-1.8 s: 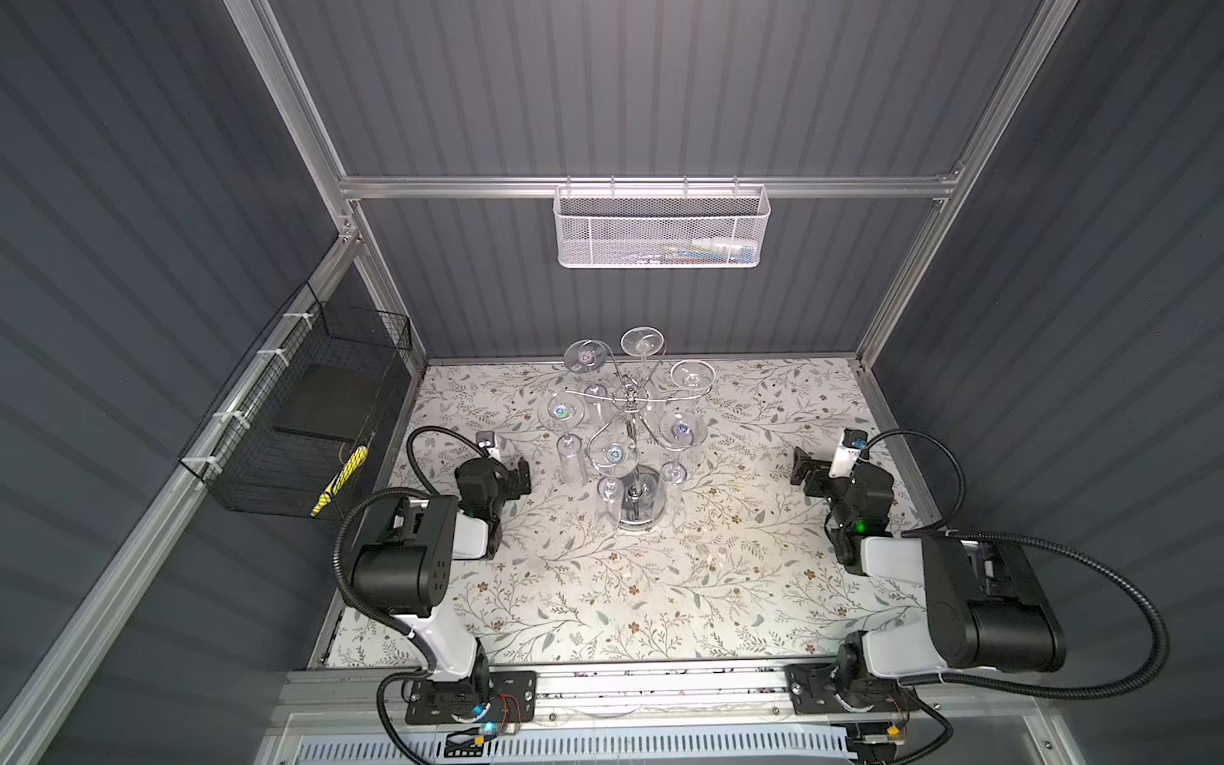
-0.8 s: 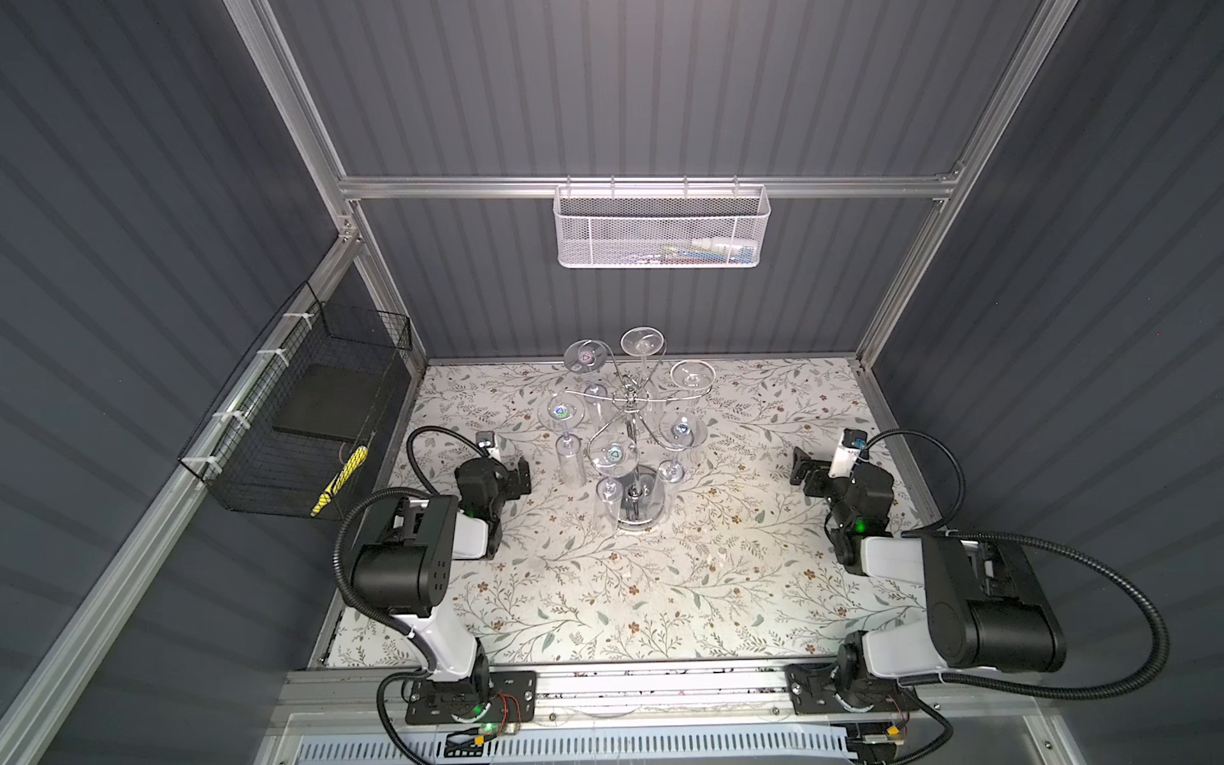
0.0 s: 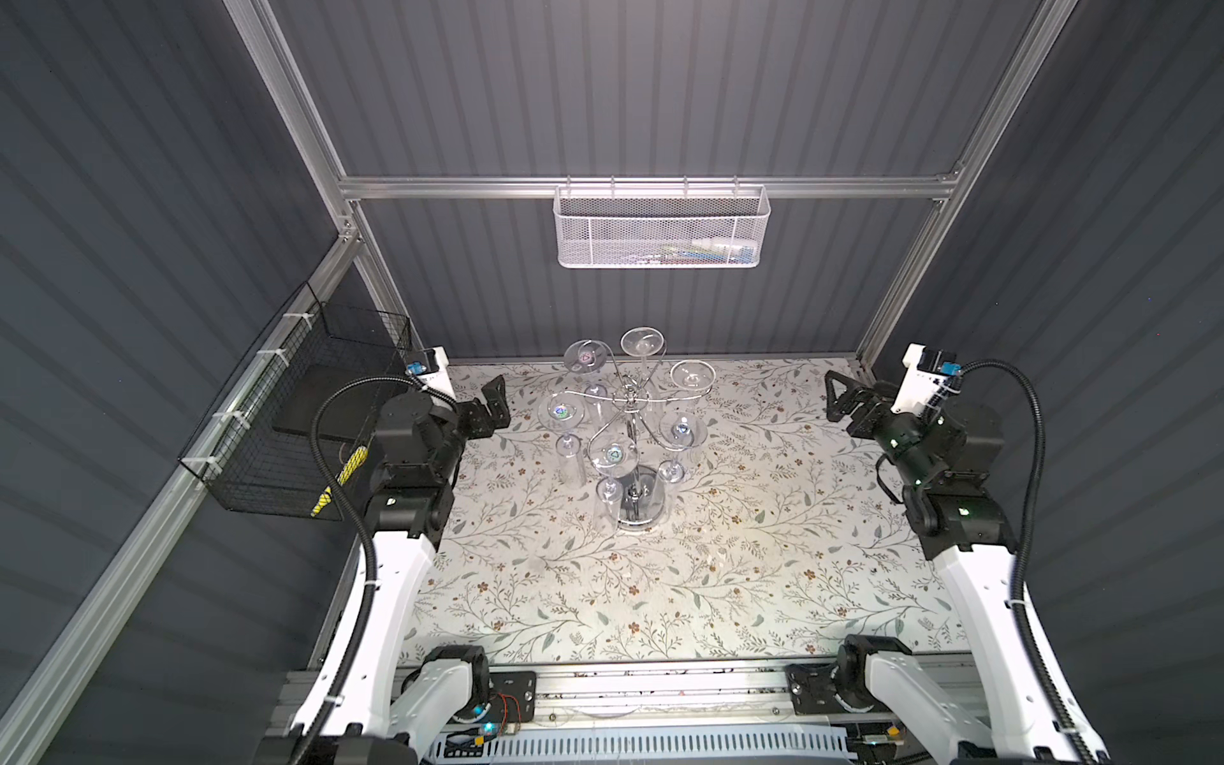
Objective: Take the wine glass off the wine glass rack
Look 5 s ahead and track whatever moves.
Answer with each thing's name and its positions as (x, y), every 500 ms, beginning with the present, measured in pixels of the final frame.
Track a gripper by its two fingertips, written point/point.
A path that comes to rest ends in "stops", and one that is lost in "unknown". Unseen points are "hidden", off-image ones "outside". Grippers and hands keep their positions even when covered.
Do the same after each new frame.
clear champagne flute: (566, 440) (566, 440) (566, 440) (568, 440) (568, 438) (557, 441) (553, 439) (555, 425) (564, 414) (580, 412) (585, 416)
robot's left gripper: (448, 387)/(501, 379) (498, 425)/(527, 405) (538, 445)/(545, 420) (559, 431)/(562, 416) (561, 427)/(562, 419) (558, 422)/(559, 419) (555, 418)/(555, 415) (554, 399)/(554, 396) (566, 387)/(566, 385) (582, 391)/(583, 388) (588, 393)/(589, 390)
robot's right gripper: (827, 373)/(873, 379) (783, 404)/(809, 418) (769, 412)/(792, 427) stops

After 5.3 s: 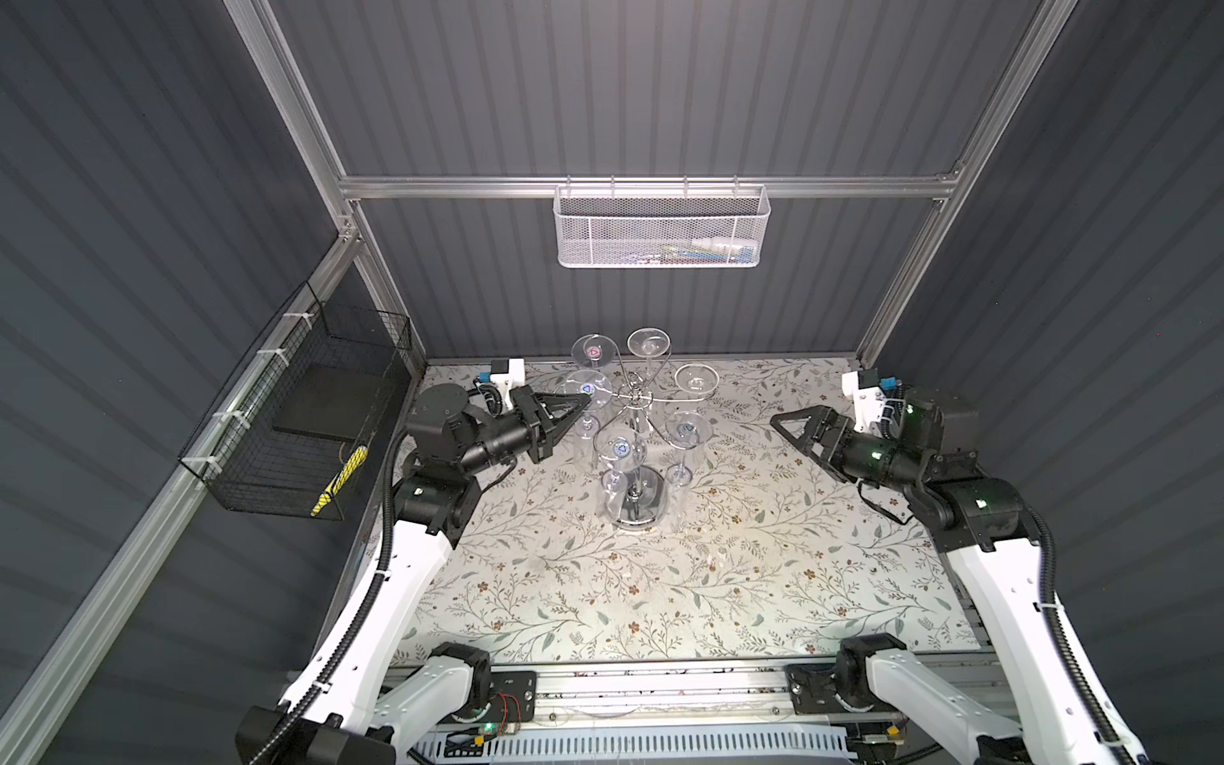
clear champagne flute: (587, 419) (565, 437) (537, 426) (521, 365) (557, 303) (660, 285) (682, 295) (687, 292) (688, 284) (715, 271) (689, 276)
robot's left gripper: (588, 401)/(588, 399) (566, 427)/(567, 425) (541, 415)/(542, 413) (532, 374)/(535, 374) (572, 337)/(575, 339) (667, 376)/(668, 380) (687, 388)/(688, 393) (687, 391)/(688, 395) (669, 362)/(686, 420) (630, 286)/(664, 331) (662, 262)/(680, 285)
robot's right gripper: (771, 419)/(794, 437) (775, 422)/(798, 438) (782, 411)/(805, 426) (784, 390)/(803, 402) (737, 340)/(748, 346) (702, 321)/(709, 326) (688, 340)/(694, 343) (677, 355)/(679, 355) (679, 353)/(679, 353) (705, 341)/(707, 339) (680, 342)/(681, 340)

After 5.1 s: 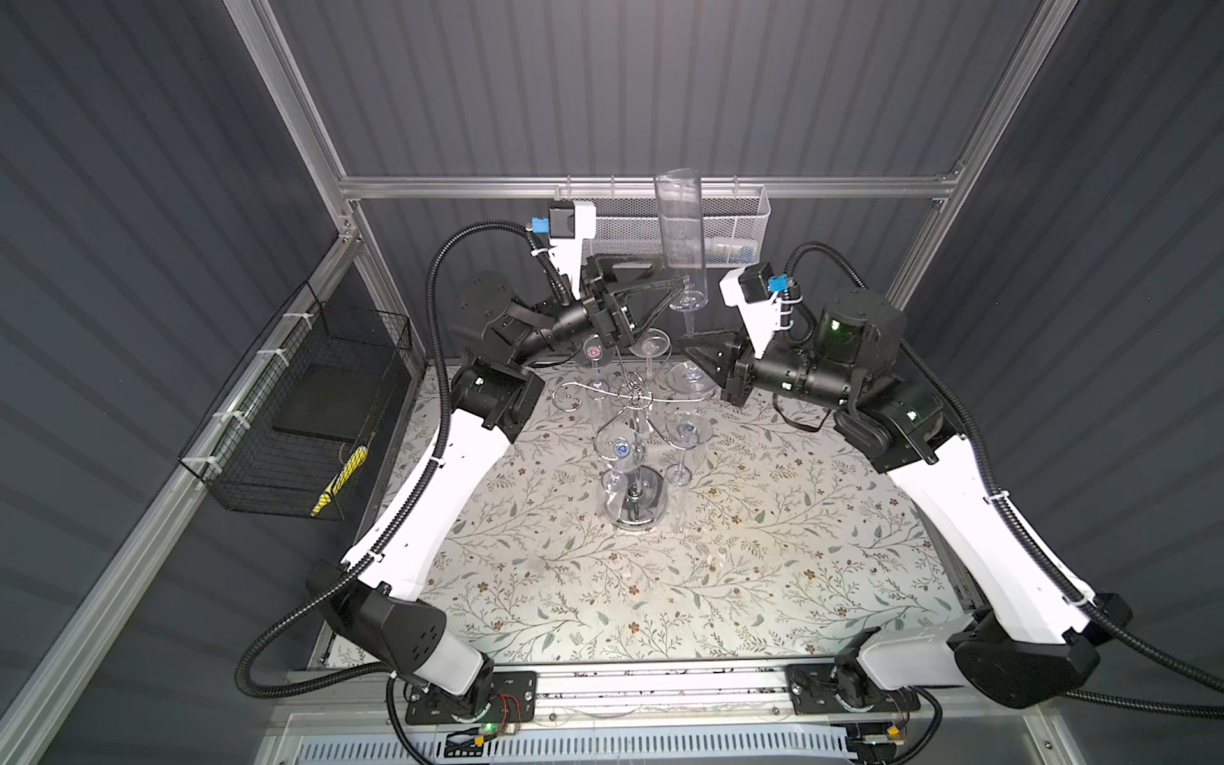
clear champagne flute: (685, 277) (652, 304) (642, 313) (604, 323) (508, 357) (493, 385) (501, 402) (527, 405) (549, 407) stops
robot's left gripper: (663, 259)/(679, 282) (664, 256)/(675, 273) (663, 262)/(672, 274) (627, 267)/(642, 284) (507, 307)/(539, 325) (508, 350)/(539, 359) (491, 361)/(516, 362) (530, 371)/(551, 374) (543, 369)/(562, 373) (548, 370)/(567, 375) (543, 367)/(575, 377)
robot's right gripper: (677, 343)/(678, 341) (653, 365)/(654, 363) (651, 371)/(652, 368) (686, 369)/(727, 319) (752, 369)/(810, 323) (778, 380)/(840, 344) (789, 393)/(852, 364) (788, 395)/(848, 375) stops

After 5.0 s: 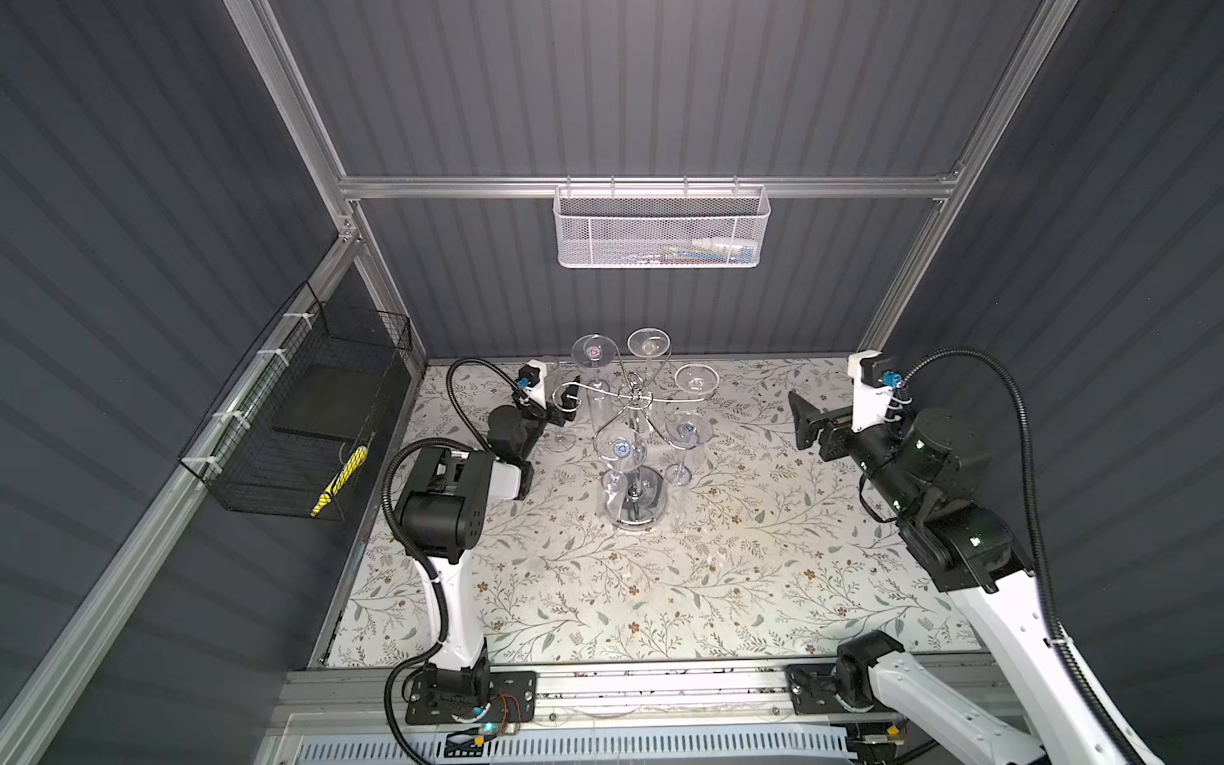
robot's left gripper: (542, 366)/(576, 377) (530, 348)/(574, 361) (495, 339)/(547, 348) (460, 376)/(509, 366) (494, 422)/(526, 404) (491, 437)/(524, 419) stops
robot's right gripper: (790, 392)/(850, 375) (793, 396)/(852, 378) (801, 394)/(861, 376) (782, 405)/(828, 392) (736, 431)/(754, 435) (659, 464)/(668, 472) (642, 451)/(647, 459) (634, 448)/(637, 453) stops

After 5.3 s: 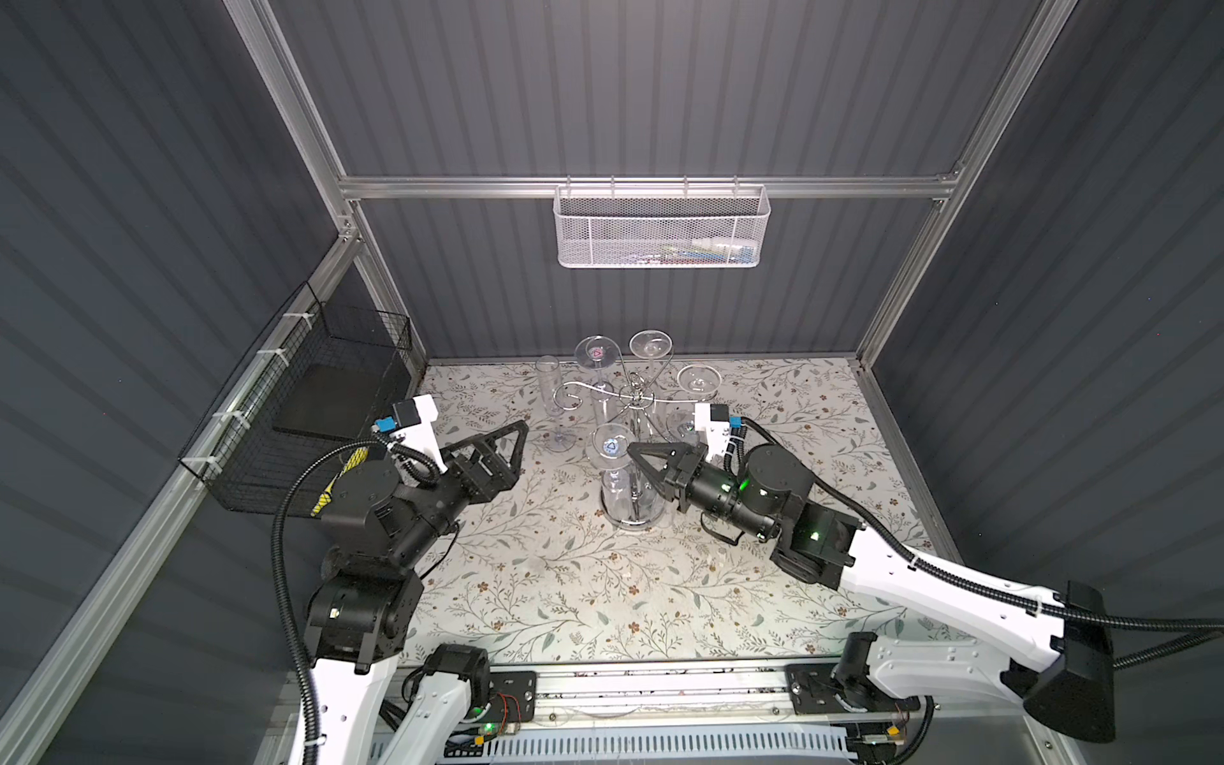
clear champagne flute: (616, 470) (603, 463) (613, 455) (631, 460) (645, 480) (622, 512) (585, 549) (560, 502) (613, 379) (644, 314) (640, 309)
robot's left gripper: (486, 436)/(525, 424) (484, 436)/(524, 425) (483, 436)/(524, 425) (483, 436)/(524, 425) (478, 435)/(519, 422) (464, 434)/(506, 418) (431, 426)/(475, 413) (417, 410)/(462, 402) (501, 345)/(517, 341) (598, 358)/(601, 353) (635, 372)/(637, 371)
robot's right gripper: (628, 444)/(628, 445) (615, 433)/(615, 434) (628, 419)/(628, 420) (652, 427)/(652, 428) (671, 452)/(670, 453) (653, 496)/(653, 496) (604, 536)/(604, 536) (582, 534)/(582, 532) (627, 472)/(627, 469) (647, 414)/(648, 412) (649, 423)/(649, 421)

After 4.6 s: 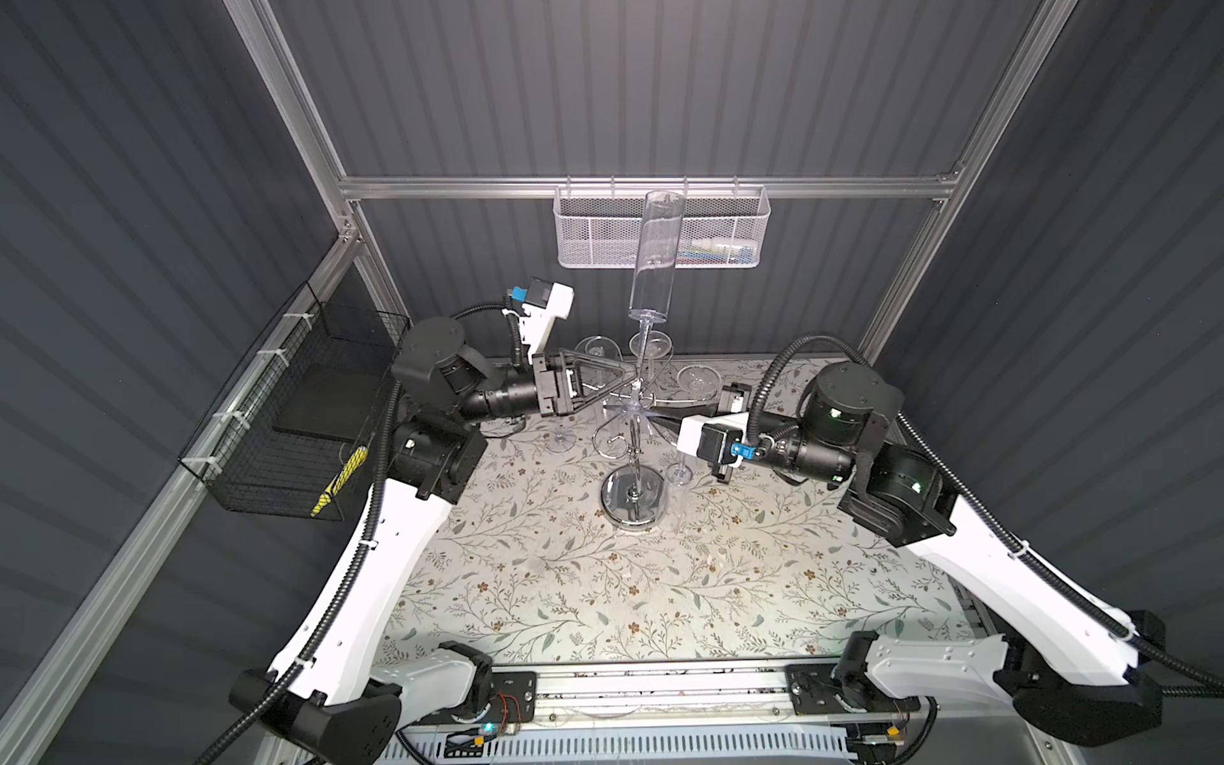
clear champagne flute: (650, 302) (639, 311) (634, 320) (624, 298) (631, 287) (651, 294) (671, 312) (685, 314) (782, 312) (817, 373) (782, 413)
robot's left gripper: (627, 371)/(631, 369) (639, 374)/(641, 374) (654, 387)/(654, 387) (651, 378)/(652, 378) (640, 337)/(643, 340) (660, 348)/(662, 352) (667, 362)/(669, 366) (652, 338)/(674, 374) (577, 344)/(626, 393) (516, 372)/(577, 396) (499, 384)/(562, 395)
robot's right gripper: (649, 412)/(650, 410) (650, 426)/(650, 424) (650, 430)/(650, 428) (655, 451)/(673, 371) (692, 301)/(740, 242) (649, 276)/(680, 236) (647, 273)/(663, 257) (660, 279)/(675, 261) (765, 274)/(790, 258) (802, 337)/(826, 329) (767, 377)/(787, 371)

